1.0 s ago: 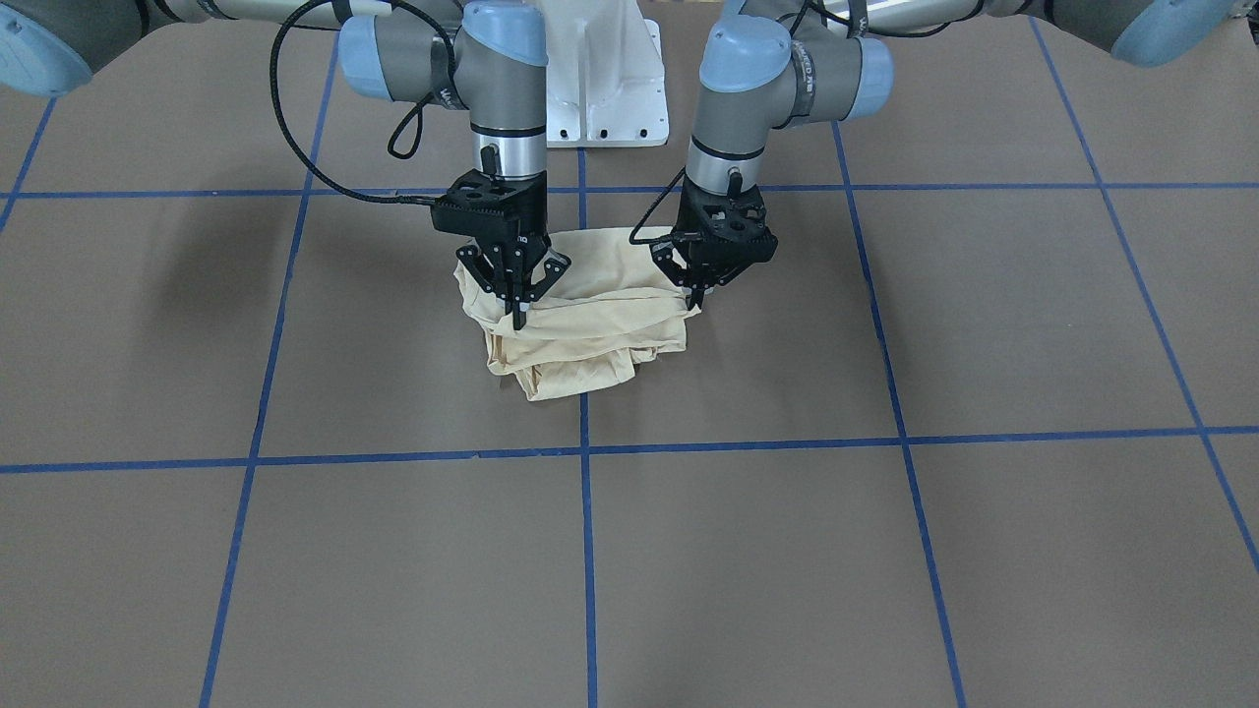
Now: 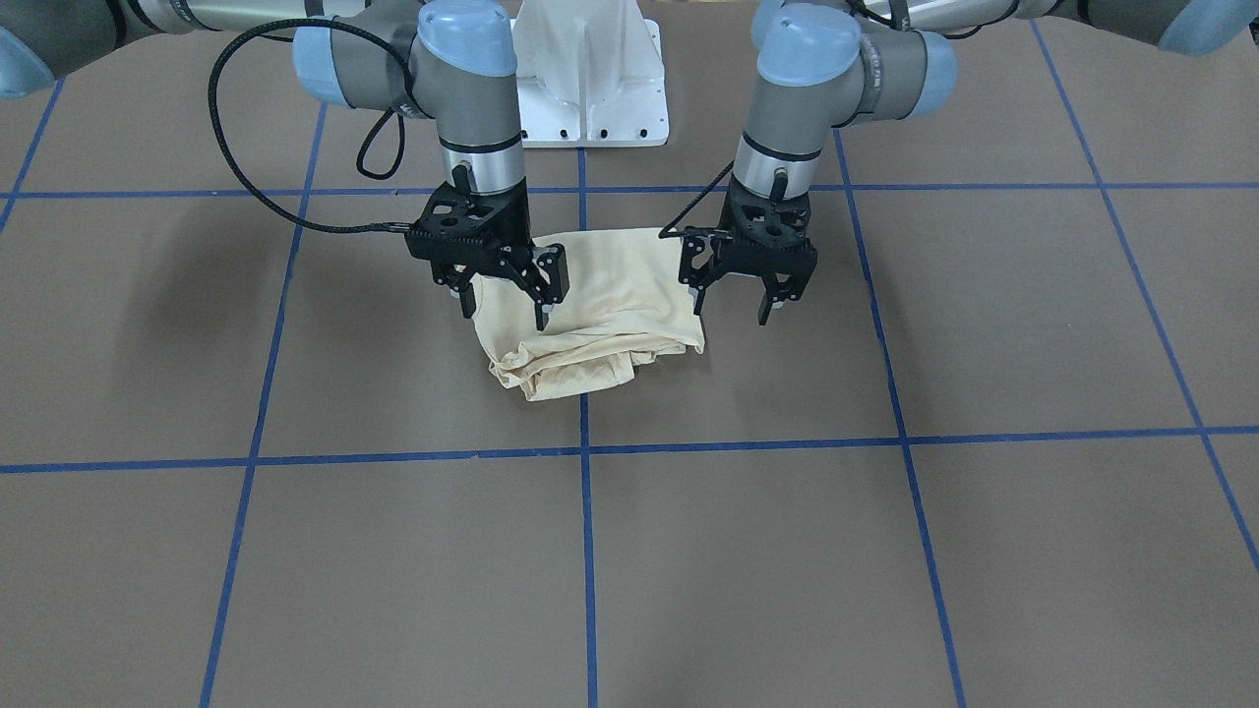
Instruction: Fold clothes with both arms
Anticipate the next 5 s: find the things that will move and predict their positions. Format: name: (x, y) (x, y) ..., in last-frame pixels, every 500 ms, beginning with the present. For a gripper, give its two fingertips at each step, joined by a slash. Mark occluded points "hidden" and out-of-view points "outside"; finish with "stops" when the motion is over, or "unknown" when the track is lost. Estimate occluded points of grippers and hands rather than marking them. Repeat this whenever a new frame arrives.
robot's left gripper: (789, 321)/(716, 305) (804, 323)/(730, 305) (804, 323)/(730, 305) (804, 323)/(730, 305) (805, 322)/(730, 304) (864, 289)/(786, 271) (999, 286)/(913, 265) (1090, 270)/(1003, 250) outside/(1245, 252) outside outside
robot's right gripper: (558, 311)/(488, 301) (586, 323)/(522, 313) (555, 364)/(519, 359) (509, 422)/(483, 418) (512, 423)/(437, 415) (384, 364)/(295, 362) (165, 312)/(67, 318) outside outside outside outside

